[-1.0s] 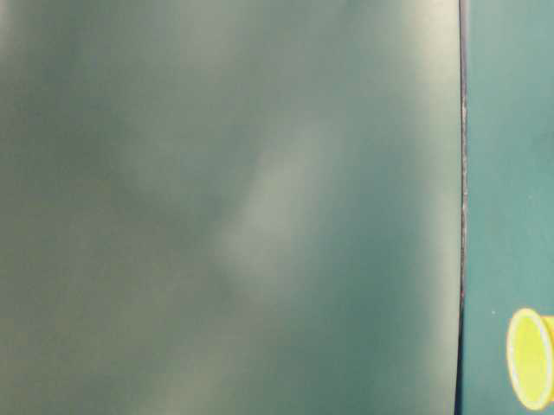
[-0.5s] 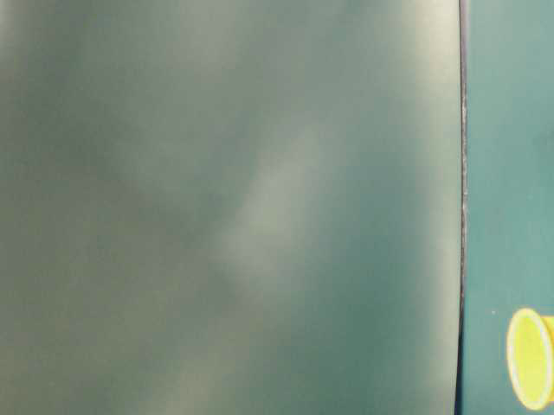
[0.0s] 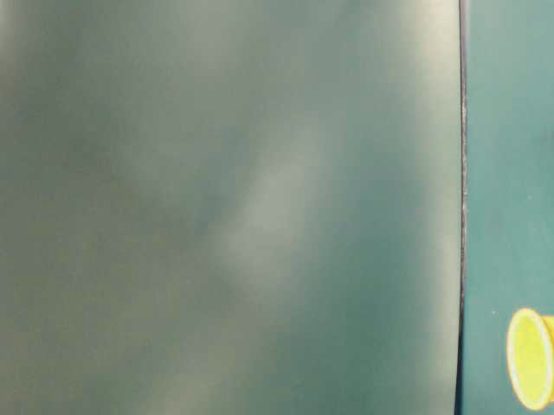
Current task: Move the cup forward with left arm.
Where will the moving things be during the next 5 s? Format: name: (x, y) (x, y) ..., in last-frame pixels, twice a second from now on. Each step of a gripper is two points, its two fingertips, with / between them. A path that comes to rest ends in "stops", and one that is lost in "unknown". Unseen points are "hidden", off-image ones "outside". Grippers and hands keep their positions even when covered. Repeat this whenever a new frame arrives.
yellow cup: (532, 359) (532, 359) (532, 359) (532, 359) (532, 359) (531, 353) (529, 344) (534, 349) (552, 374) hidden hidden
robot gripper: outside outside outside (513, 400)/(539, 412) (535, 371)/(550, 397) (542, 354)/(552, 384) (539, 343)/(552, 372) (544, 348)/(552, 383) (552, 372)/(552, 413) outside outside

